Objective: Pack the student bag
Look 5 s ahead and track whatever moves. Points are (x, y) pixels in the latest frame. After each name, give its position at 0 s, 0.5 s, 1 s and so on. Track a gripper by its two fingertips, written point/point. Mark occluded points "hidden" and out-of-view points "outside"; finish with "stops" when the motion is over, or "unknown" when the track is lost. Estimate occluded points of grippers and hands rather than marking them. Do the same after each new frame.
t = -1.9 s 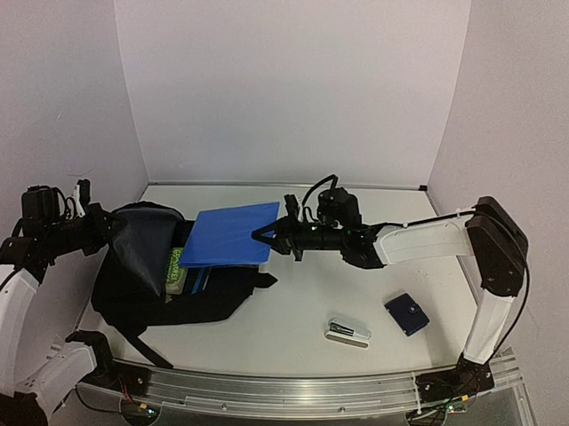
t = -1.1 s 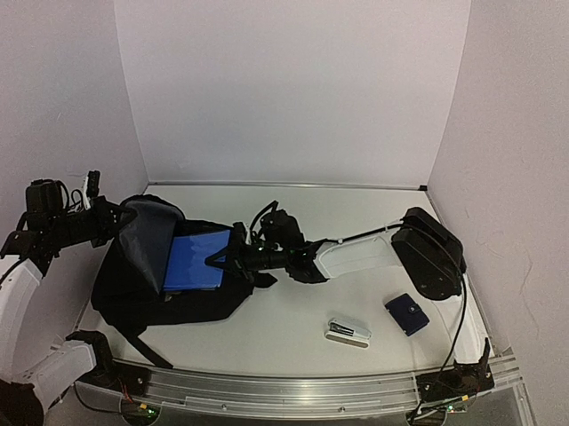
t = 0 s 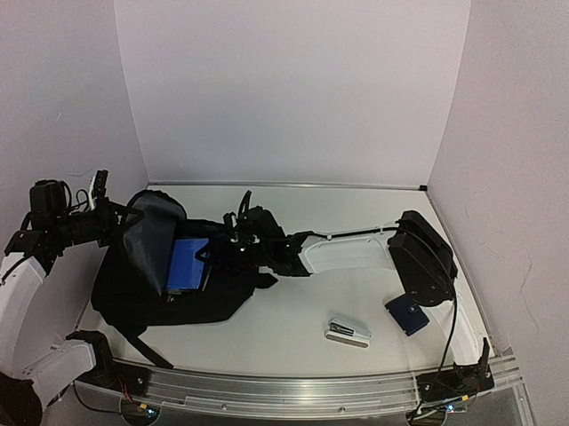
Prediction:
blue folder: (165, 264) (161, 264) (152, 264) (146, 266) (146, 266) hidden hidden hidden hidden hidden hidden
black backpack: (169, 270) (169, 270) (169, 270) (168, 269) (170, 271) (171, 277) (184, 281) (199, 285) (210, 288) stops
robot's left gripper: (142, 214)/(142, 213) (142, 214)/(142, 214) (142, 214)/(142, 214) (143, 215)/(143, 215) (174, 228)/(174, 227) (215, 253)/(217, 252) (215, 267)/(227, 263) (159, 240)/(186, 225) (156, 248)/(185, 234) (137, 256)/(167, 239) (128, 279)/(154, 261)
robot's right gripper: (198, 257)/(209, 264) (201, 259)/(205, 261) (189, 261)/(191, 263) (182, 265)/(192, 269) (233, 202)/(254, 211) (241, 241)/(262, 245) (257, 252)/(258, 252) (286, 280)/(287, 281) (290, 265)/(310, 270) (246, 258)/(262, 258) (252, 252)/(267, 251)

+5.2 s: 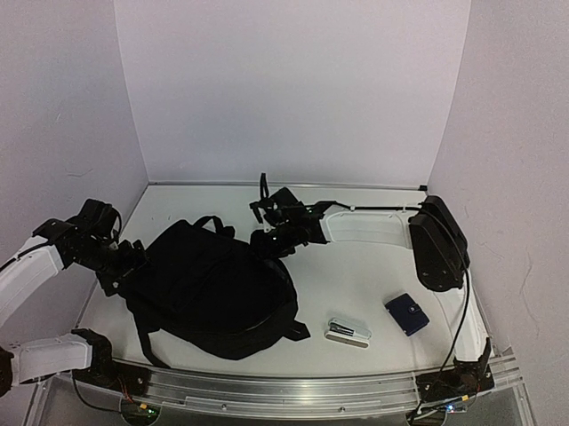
robot's left gripper: (127, 286)/(153, 266) (138, 286)/(143, 282) (139, 282)/(140, 282) (137, 277)/(137, 276) (135, 265)/(136, 265) (133, 260)/(133, 260) (133, 246)/(157, 237) (210, 223)/(239, 219) (226, 242)/(256, 238) (230, 252)/(244, 252) (234, 251)/(235, 251)
robot's right gripper: (250, 253)/(263, 252) (253, 255)/(256, 255) (251, 256)/(252, 256) (266, 241)/(266, 241) (265, 241)/(265, 241) (268, 243)/(268, 243) (271, 253)/(271, 253) (276, 257)/(276, 257) (278, 257)/(278, 257) (273, 261)/(273, 261) (277, 266)/(277, 266)

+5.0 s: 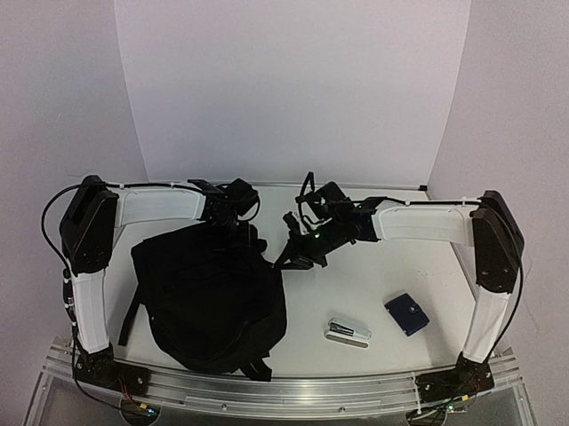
black backpack: (210, 295) (208, 292) (206, 288) (206, 288) (206, 288) (206, 289) (211, 284) (215, 277) (219, 274) (223, 272) (227, 270)
robot's left gripper: (234, 251)/(235, 251) (233, 250)/(233, 250) (227, 242)/(227, 242) (227, 227)/(252, 220) (250, 258)/(276, 248) (271, 266)/(272, 266) (270, 247)/(271, 246) (264, 231)/(265, 230) (264, 215)/(265, 214) (256, 216)/(276, 211) (246, 281)/(264, 285)
robot's right gripper: (278, 267)/(278, 267) (278, 279)/(278, 279) (273, 292)/(273, 292) (274, 293)/(274, 293) (273, 290)/(273, 290) (273, 289)/(273, 289) (278, 284)/(278, 284) (278, 276)/(278, 276) (286, 259)/(286, 259) (305, 243)/(305, 243) (299, 244)/(299, 244)

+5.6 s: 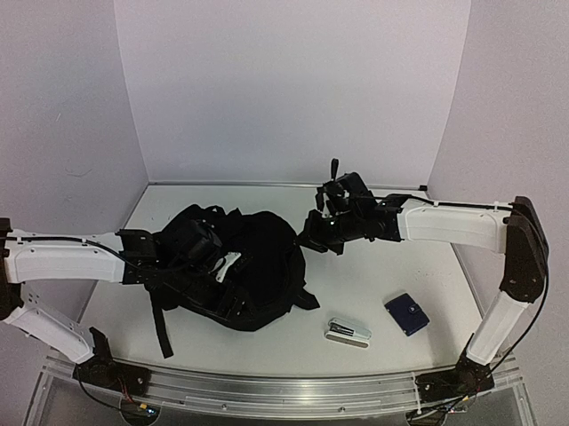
black backpack: (231, 267) (232, 268) (234, 269) (234, 269) (234, 269) (234, 269) (236, 268) (238, 272) (240, 276) stops
robot's left gripper: (235, 312)/(256, 318) (261, 320)/(282, 329) (294, 297)/(316, 311) (275, 303)/(302, 317) (270, 315)/(299, 325) (283, 314)/(313, 324) (305, 300)/(332, 314) (317, 313)/(339, 341) (308, 261)/(337, 281) (263, 213)/(294, 209) (278, 222)/(307, 210)
robot's right gripper: (297, 242)/(297, 242) (297, 242)/(297, 242) (297, 241)/(297, 241) (296, 242)/(296, 242) (296, 242)/(296, 242) (297, 242)/(297, 242) (299, 241)/(299, 241) (304, 241)/(304, 241) (311, 238)/(311, 238) (318, 234)/(318, 234) (318, 239)/(318, 239)

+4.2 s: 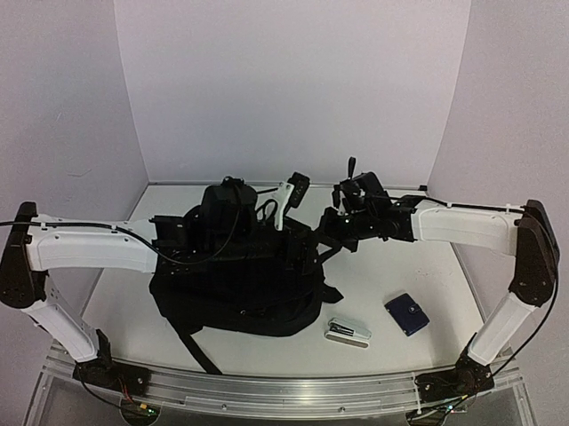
robot's left gripper: (309, 231)/(338, 246) (259, 219)/(288, 208) (286, 225)/(313, 212) (300, 237)/(307, 233) (305, 230)/(306, 229) (299, 226)/(300, 225) (269, 207)/(289, 200) (291, 263)/(323, 280) (283, 261)/(306, 273) (249, 246)/(267, 247) (254, 261)/(255, 261)
robot's right gripper: (314, 237)/(314, 237) (318, 233)/(318, 233) (319, 241)/(319, 241) (319, 244)/(319, 244) (318, 251)/(318, 251) (316, 251)/(316, 251) (316, 228)/(316, 228) (313, 221)/(313, 221) (316, 218)/(316, 218) (318, 225)/(318, 225) (319, 225)/(319, 225)

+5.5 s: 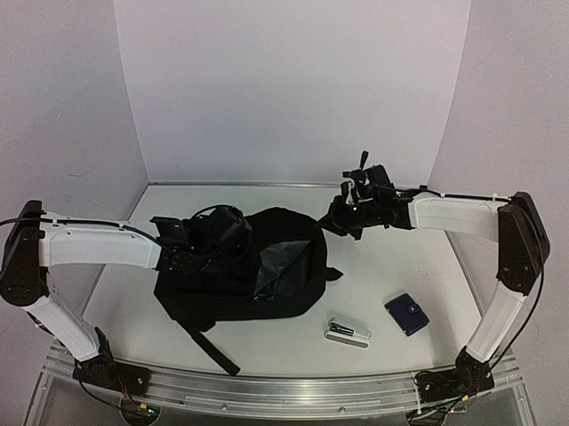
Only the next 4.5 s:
black backpack: (240, 269) (240, 269) (240, 269) (241, 268) (243, 268) (246, 269) (249, 269) (251, 271) (254, 273) (257, 275)
robot's left gripper: (241, 264)/(260, 262) (302, 253)/(327, 253) (325, 284)/(353, 292) (282, 227)/(312, 226) (303, 243)/(335, 252) (292, 250)/(292, 250) (301, 263)/(302, 263) (316, 277)/(316, 277) (331, 280)/(331, 280) (316, 259)/(332, 259)
robot's right gripper: (320, 225)/(320, 225) (320, 225)/(320, 225) (320, 225)/(320, 225) (325, 221)/(325, 221) (329, 217)/(329, 217) (333, 220)/(333, 220) (334, 221)/(334, 221) (335, 224)/(335, 224) (337, 224)/(337, 224) (342, 226)/(342, 226)

